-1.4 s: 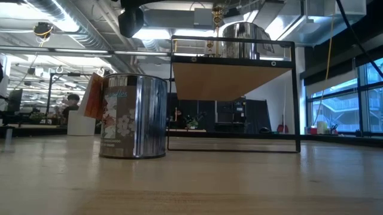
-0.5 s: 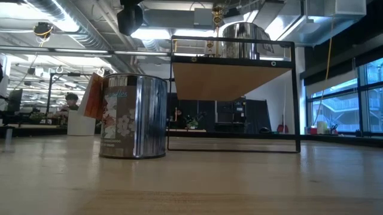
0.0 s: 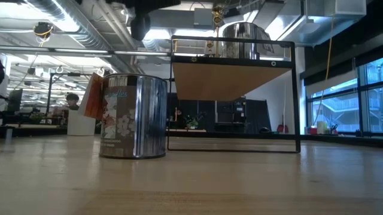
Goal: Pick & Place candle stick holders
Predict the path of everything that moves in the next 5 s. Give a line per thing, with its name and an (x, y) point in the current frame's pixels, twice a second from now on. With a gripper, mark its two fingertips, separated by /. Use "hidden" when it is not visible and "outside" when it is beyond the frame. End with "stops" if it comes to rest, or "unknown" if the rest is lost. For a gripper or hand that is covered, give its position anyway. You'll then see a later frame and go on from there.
silver candle tin with floral label: (241, 44) (241, 44) (241, 44) (241, 44) (241, 44) (241, 44) (241, 43) (242, 42) (245, 37) stops
robot's left gripper: (180, 2)/(180, 2) (194, 11)/(194, 11) (194, 17)/(194, 17) (198, 33)/(198, 32) (210, 41)/(210, 41) (222, 47)/(222, 47) (224, 46)/(224, 45) (227, 40)/(227, 40) (226, 35)/(226, 35) (221, 39)/(221, 38) (207, 40)/(207, 40)
robot's right gripper: outside outside outside (285, 0)/(285, 0) (268, 26)/(268, 26) (263, 30)/(263, 30) (261, 39)/(261, 39) (259, 47)/(259, 47) (258, 55)/(258, 55) (257, 54)/(257, 54) (264, 54)/(264, 55)

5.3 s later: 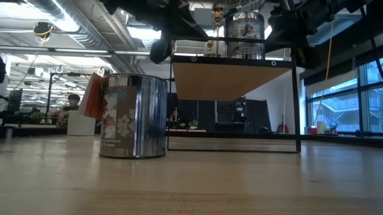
silver candle tin with floral label: (245, 36) (241, 36) (236, 36) (234, 36) (233, 37) (230, 38) (230, 41) (230, 44) stops
robot's left gripper: (207, 40)/(207, 40) (207, 36)/(207, 35) (207, 34)/(207, 33) (207, 33)/(207, 32) (215, 36)/(215, 36) (217, 38)/(217, 38) (215, 46)/(215, 45) (213, 50)/(213, 50) (211, 53)/(211, 53) (209, 58)/(209, 58) (209, 58)/(209, 58)
robot's right gripper: (260, 53)/(260, 54) (260, 49)/(260, 49) (255, 45)/(256, 45) (253, 44)/(253, 44) (253, 43)/(254, 43) (249, 49)/(249, 49) (248, 50)/(248, 51) (250, 61)/(250, 61) (246, 59)/(246, 59) stops

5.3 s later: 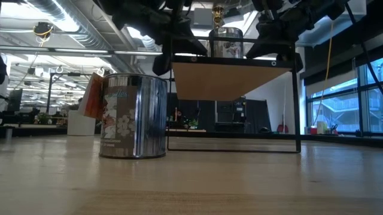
robot's left gripper: (205, 53)/(205, 53) (202, 52)/(202, 52) (185, 34)/(186, 34) (174, 12)/(174, 12) outside outside outside outside outside outside outside
robot's right gripper: (246, 58)/(246, 58) (253, 42)/(253, 42) (252, 10)/(253, 10) (269, 8)/(269, 8) (260, 3)/(260, 4) outside outside outside outside outside outside

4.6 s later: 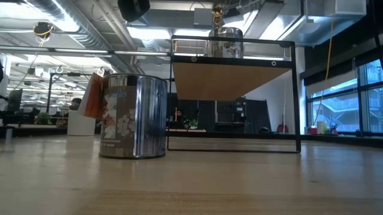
robot's left gripper: outside outside (118, 14)/(118, 14) (94, 53)/(94, 53) (103, 74)/(103, 74) (93, 74)/(93, 74) (93, 84)/(88, 79) (102, 100)/(89, 91) (94, 110)/(71, 105) (110, 93)/(89, 90) (119, 105)/(98, 102)
robot's right gripper: outside outside outside outside outside (291, 1)/(292, 2) (293, 14)/(294, 16) (278, 12)/(279, 16) (267, 52)/(270, 69) (220, 61)/(240, 103) (167, 88)/(196, 121)

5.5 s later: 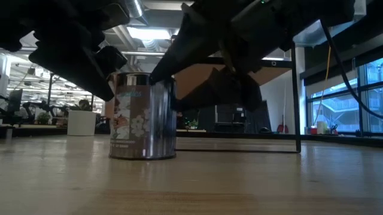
silver floral candle tin with orange tag: (144, 116) (123, 113) (120, 111) (119, 112) (116, 113) (113, 114) stops
robot's left gripper: (128, 103)/(111, 100) (115, 107)/(89, 98) (114, 115)/(85, 105) (103, 117)/(77, 113) (86, 117)/(60, 117) (116, 87)/(105, 82) (113, 91)/(107, 72) (121, 65)/(113, 45) (88, 62)/(58, 38) (103, 69)/(83, 48) (102, 63)/(81, 41)
robot's right gripper: (154, 82)/(179, 108) (121, 92)/(154, 124) (116, 86)/(154, 123) (114, 82)/(154, 121) (115, 83)/(154, 122) (117, 74)/(155, 115) (152, 52)/(185, 90) (185, 39)/(215, 78) (211, 10)/(235, 61) outside/(196, 49) outside/(187, 49)

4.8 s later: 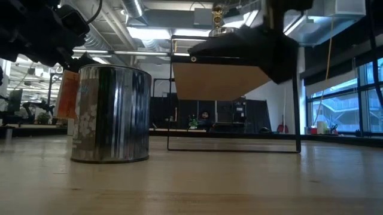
robot's left gripper: (103, 67)/(84, 44) (102, 72)/(78, 56) (101, 91)/(78, 77) (93, 84)/(63, 67) (87, 82)/(51, 65) (103, 100)/(74, 89) (107, 90)/(76, 80) (113, 86)/(60, 78) (128, 90)/(74, 79) (134, 100)/(73, 91) (147, 101)/(83, 89)
robot's right gripper: outside/(191, 53) (158, 39)/(184, 71) (148, 17)/(176, 59) (136, 22)/(165, 76) (135, 19)/(164, 76) (135, 20)/(164, 77) (135, 19)/(164, 77) (135, 19)/(164, 77) (135, 19)/(164, 77) (132, 15)/(166, 81) (131, 13)/(165, 83)

